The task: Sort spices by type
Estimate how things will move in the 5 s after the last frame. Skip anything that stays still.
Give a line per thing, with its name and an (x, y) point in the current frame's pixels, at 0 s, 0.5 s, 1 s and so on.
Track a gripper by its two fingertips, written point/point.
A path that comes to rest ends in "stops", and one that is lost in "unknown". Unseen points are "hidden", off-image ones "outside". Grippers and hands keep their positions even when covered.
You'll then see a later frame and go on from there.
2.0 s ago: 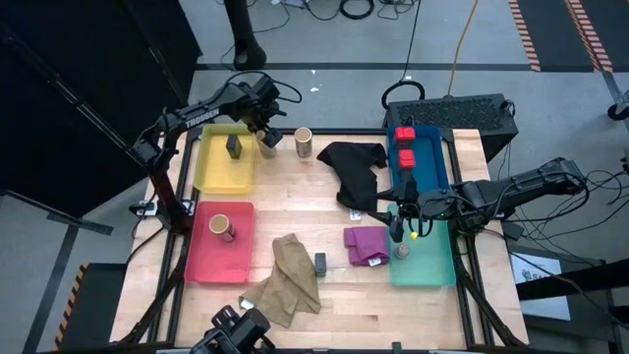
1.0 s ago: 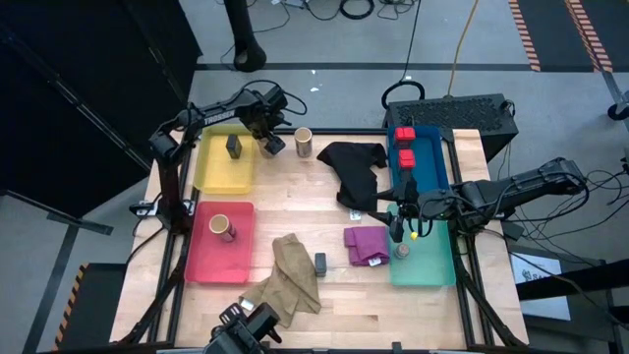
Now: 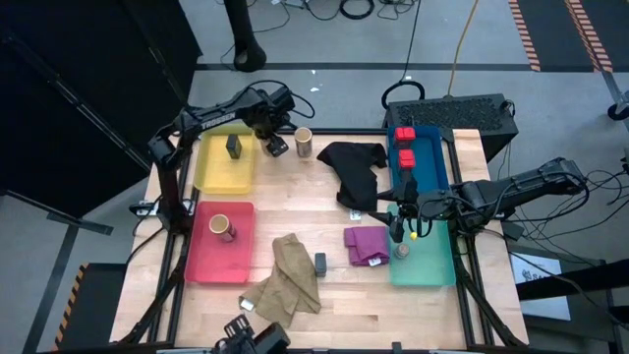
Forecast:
robot's left gripper: (265, 136)/(274, 148) (269, 152)/(277, 167) (266, 189)/(271, 208) (232, 236)/(237, 257) (219, 246)/(225, 266) (210, 237)/(217, 255) (206, 240)/(213, 257) stops

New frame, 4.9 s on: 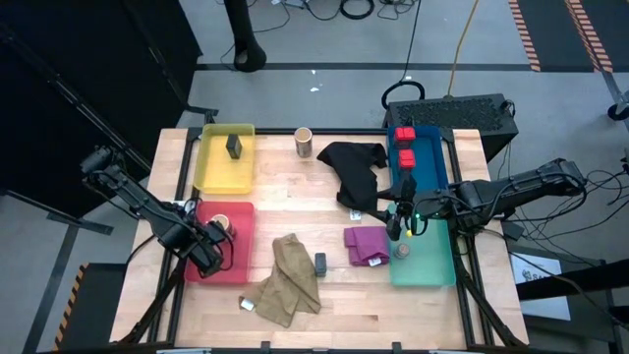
robot's left gripper: (204, 240)/(212, 258) (205, 242)/(213, 259) (203, 240)/(212, 261) (197, 241)/(206, 264) (251, 235)/(253, 263) (273, 216)/(278, 244) (294, 226)/(298, 253) (322, 246)/(322, 274) (323, 246)/(325, 271) (323, 251)/(324, 276) (324, 251)/(325, 276)
robot's right gripper: (367, 211)/(372, 196) (367, 211)/(372, 196) (367, 211)/(372, 196) (367, 211)/(372, 196) (364, 209)/(369, 194) (356, 215)/(360, 200) (355, 236)/(360, 220) (376, 255)/(381, 239) stops

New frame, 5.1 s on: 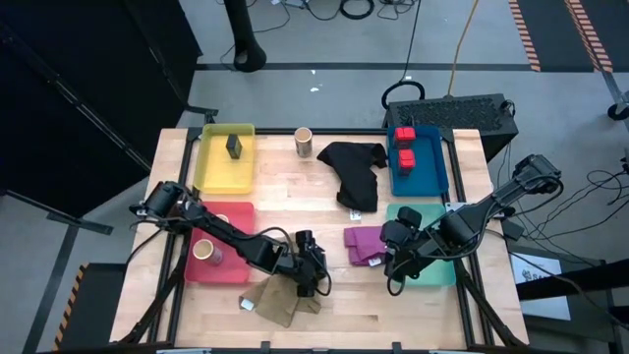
black spice tin: (320, 265) (313, 242) (297, 210) (259, 170) (248, 170) (242, 169) (244, 170) (248, 172) stops
robot's left gripper: (324, 251)/(325, 275) (324, 253)/(325, 271) (297, 193)/(307, 211) (242, 146)/(259, 154) (224, 149)/(241, 152) (217, 157)/(234, 159) (220, 161)/(237, 163) (225, 162)/(242, 163) stops
robot's right gripper: (376, 253)/(381, 236) (375, 251)/(380, 234) (375, 249)/(380, 232) (365, 244)/(370, 227) (361, 235)/(366, 218) stops

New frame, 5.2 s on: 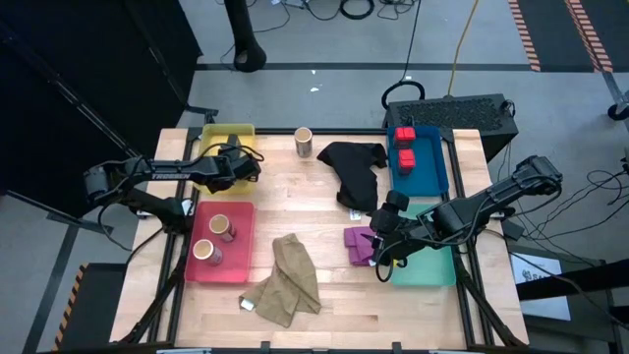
black spice tin: (251, 172) (243, 170) (238, 169) hidden hidden (235, 169) stops
robot's left gripper: (226, 163)/(244, 165) (224, 160)/(244, 164) (240, 154)/(258, 163) (290, 141)/(302, 157) (299, 137)/(313, 151) (294, 130)/(312, 137) (293, 131)/(310, 138) (294, 126)/(312, 136) (300, 131)/(317, 140) (295, 129)/(313, 138) (294, 132)/(311, 141)
robot's right gripper: (362, 233)/(367, 216) (362, 233)/(367, 216) (360, 228)/(366, 211) (362, 223)/(368, 206) (373, 217)/(379, 201) (379, 201)/(388, 185) (387, 184)/(397, 169) (393, 168)/(405, 155) (388, 169)/(399, 155) stops

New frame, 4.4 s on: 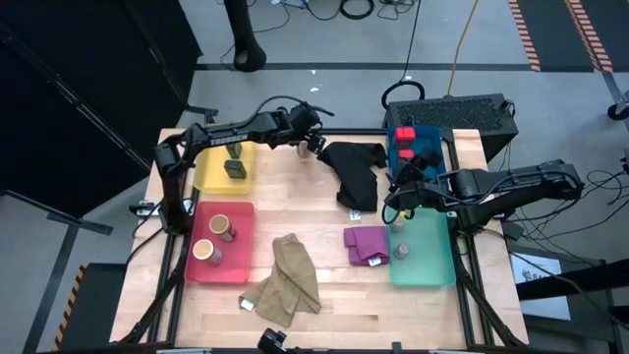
spice jar with tan lid: (304, 143) (304, 143) (304, 143) (304, 143) (305, 144) (299, 164) (269, 229) (240, 242) (234, 246) (229, 249) (229, 249)
robot's left gripper: (296, 129)/(314, 138) (294, 131)/(311, 140) (294, 132)/(311, 141) (296, 133)/(310, 141) (300, 137)/(313, 146) (294, 151)/(306, 166) (262, 218)/(271, 237) (233, 229)/(244, 248) (227, 238)/(237, 254) stops
robot's right gripper: (387, 172)/(397, 158) (387, 172)/(398, 158) (387, 172)/(398, 158) (387, 172)/(398, 158) (386, 175)/(396, 161) (384, 180)/(394, 166) (378, 191)/(387, 177) (371, 200)/(380, 186) stops

